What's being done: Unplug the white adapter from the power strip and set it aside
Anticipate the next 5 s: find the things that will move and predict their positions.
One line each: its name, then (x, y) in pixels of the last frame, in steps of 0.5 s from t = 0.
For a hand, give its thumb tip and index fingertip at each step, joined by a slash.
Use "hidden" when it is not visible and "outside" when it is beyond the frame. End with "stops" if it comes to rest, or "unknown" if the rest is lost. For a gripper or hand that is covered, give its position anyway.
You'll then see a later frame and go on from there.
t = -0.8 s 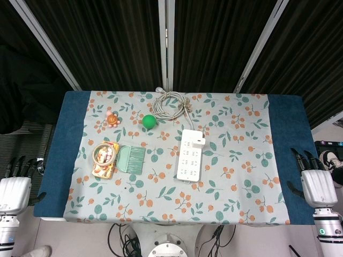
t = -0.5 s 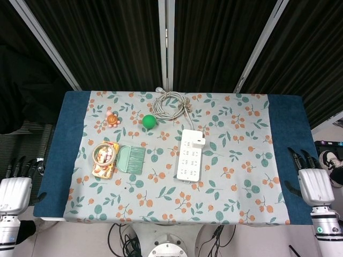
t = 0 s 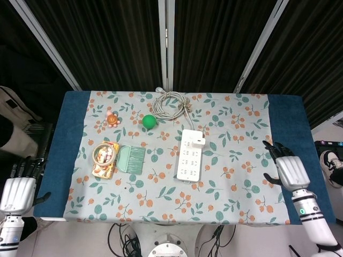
white adapter: (198, 142) (198, 142) (196, 144) (189, 148) (184, 153) stops
white power strip: (190, 156) (190, 156) (187, 157) (181, 161) (176, 165) stops
left robot hand: (50, 193)/(47, 161) (63, 191)/(61, 159) (71, 189)/(70, 157) (74, 189)/(75, 158) (100, 194)/(108, 166) (148, 202)/(167, 182) (160, 204)/(181, 186) stops
right robot hand: (264, 174)/(263, 141) (229, 163)/(225, 134) (204, 158)/(198, 133) (194, 164)/(186, 139) (195, 166)/(184, 139) (205, 160)/(188, 131) (191, 166)/(175, 140) (189, 164)/(173, 141) (185, 161)/(174, 144) (183, 158)/(175, 147) (186, 158)/(178, 148)

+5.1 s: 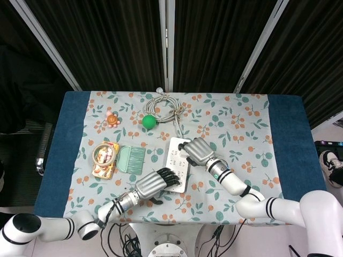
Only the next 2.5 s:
white adapter: (185, 153) (188, 152) (189, 147) (214, 152) (222, 152) (227, 152)
left robot hand: (162, 202)/(180, 184) (163, 201)/(181, 182) (162, 200)/(180, 180) (149, 185)/(162, 162) (93, 181)/(94, 154) (59, 178)/(53, 150)
right robot hand: (187, 158)/(180, 148) (189, 158)/(181, 148) (190, 152)/(182, 142) (213, 157)/(207, 143) (241, 161)/(239, 138) (258, 163)/(258, 134)

